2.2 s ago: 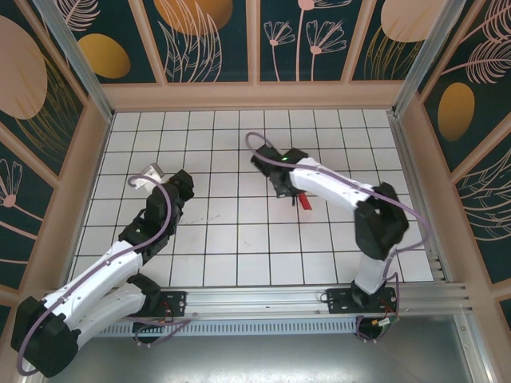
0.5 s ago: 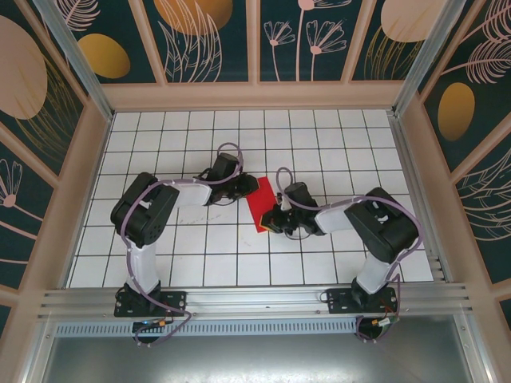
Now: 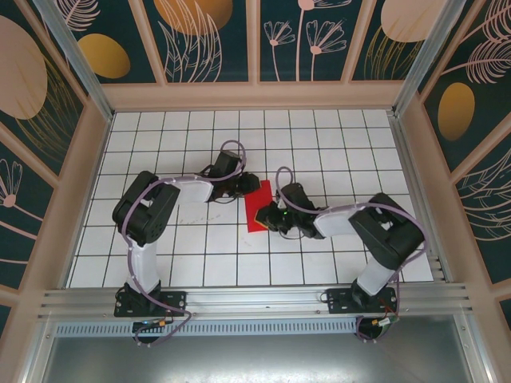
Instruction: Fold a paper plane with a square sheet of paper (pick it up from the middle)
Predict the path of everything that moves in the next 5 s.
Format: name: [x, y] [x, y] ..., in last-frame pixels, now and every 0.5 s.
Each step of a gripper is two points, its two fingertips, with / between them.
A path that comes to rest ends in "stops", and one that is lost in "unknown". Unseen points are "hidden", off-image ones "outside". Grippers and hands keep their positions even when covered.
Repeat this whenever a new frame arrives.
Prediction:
robot's left gripper: [253, 187]/[258, 185] [251, 183]/[256, 181] [250, 193]/[254, 191] [250, 193]/[255, 191] [248, 192]/[256, 190] [253, 206]/[265, 210] [265, 219]/[281, 231] [268, 220]/[272, 223] [269, 220]/[269, 220] [267, 220]/[267, 220] [262, 218]/[269, 222]
robot's right gripper: [256, 218]/[258, 220] [277, 202]/[283, 206] [273, 206]/[279, 210] [269, 205]/[274, 210] [266, 201]/[270, 204] [267, 201]/[268, 202] [267, 201]/[268, 202] [267, 201]/[269, 202] [269, 199]/[273, 202] [276, 189]/[281, 192] [269, 187]/[275, 191]

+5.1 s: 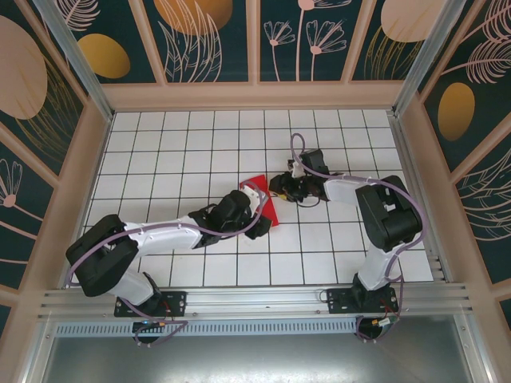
robot's left gripper: [261, 217]/[269, 222] [266, 220]/[281, 232] [261, 218]/[277, 232] [267, 215]/[275, 223] [268, 220]/[269, 220] [265, 212]/[266, 213] [261, 219]/[261, 219] [262, 220]/[262, 221] [256, 218]/[257, 219] [250, 214]/[250, 214] [249, 214]/[249, 214]
robot's right gripper: [268, 189]/[274, 193] [265, 195]/[269, 199] [265, 195]/[265, 196] [266, 197]/[266, 198] [267, 198]/[267, 199] [270, 186]/[276, 191] [273, 185]/[275, 186] [261, 192]/[263, 193] [263, 197]/[265, 198] stops

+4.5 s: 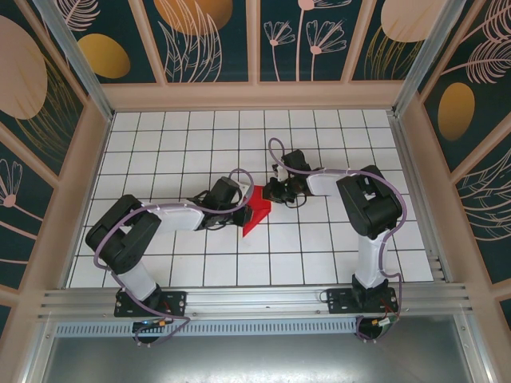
robot's right gripper: [263, 197]/[265, 198] [263, 197]/[265, 198] [263, 197]/[265, 198] [263, 197]/[265, 198] [262, 197]/[265, 198] [262, 195]/[266, 196] [273, 200]/[273, 200] [250, 227]/[250, 228] [247, 229]/[247, 230] [247, 232]/[248, 232] [245, 226]/[245, 226]

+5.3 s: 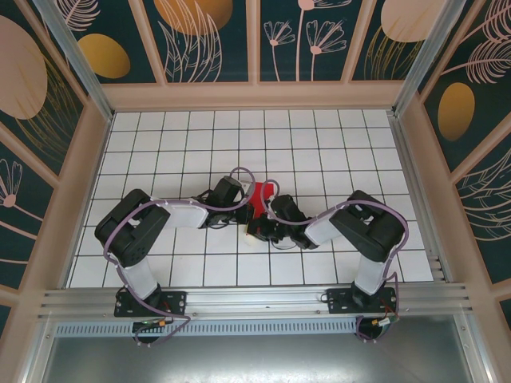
robot's right gripper: [246, 230]/[246, 230] [252, 220]/[253, 220] [253, 226]/[254, 226] [259, 217]/[259, 217] [259, 218]/[260, 218] [262, 214]/[263, 215] [264, 210]/[264, 211] [267, 207]/[268, 207] [270, 208]/[270, 208] [275, 199]/[275, 199] [274, 204]/[274, 204]

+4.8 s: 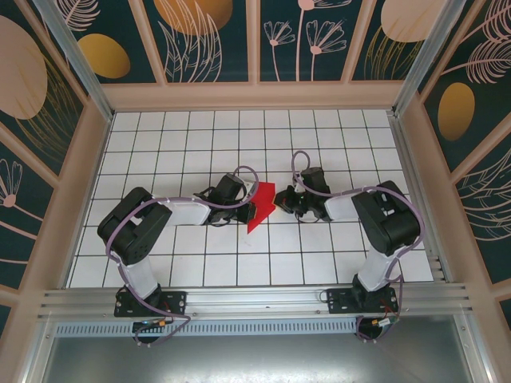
robot's left gripper: [253, 212]/[254, 212] [253, 212]/[254, 212] [253, 212]/[254, 212] [245, 208]/[254, 211] [266, 207]/[267, 207] [263, 222]/[263, 222] [259, 225]/[260, 225] [254, 229]/[255, 229] [245, 236]/[246, 236] [254, 214]/[255, 214] [252, 219]/[252, 219]

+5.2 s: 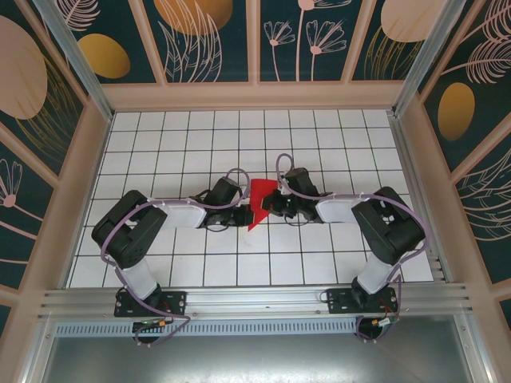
robot's left gripper: [252, 219]/[252, 219] [252, 218]/[252, 218] [251, 219]/[251, 219] [251, 203]/[253, 203] [249, 204]/[252, 204] [249, 209]/[258, 209] [244, 214]/[258, 218] [245, 219]/[261, 222] stops
robot's right gripper: [262, 206]/[262, 206] [269, 206]/[269, 206] [280, 195]/[283, 197] [277, 196]/[283, 201] [271, 193]/[277, 198] [268, 189]/[269, 189] [265, 193]/[267, 196] [262, 191]/[265, 194] stops

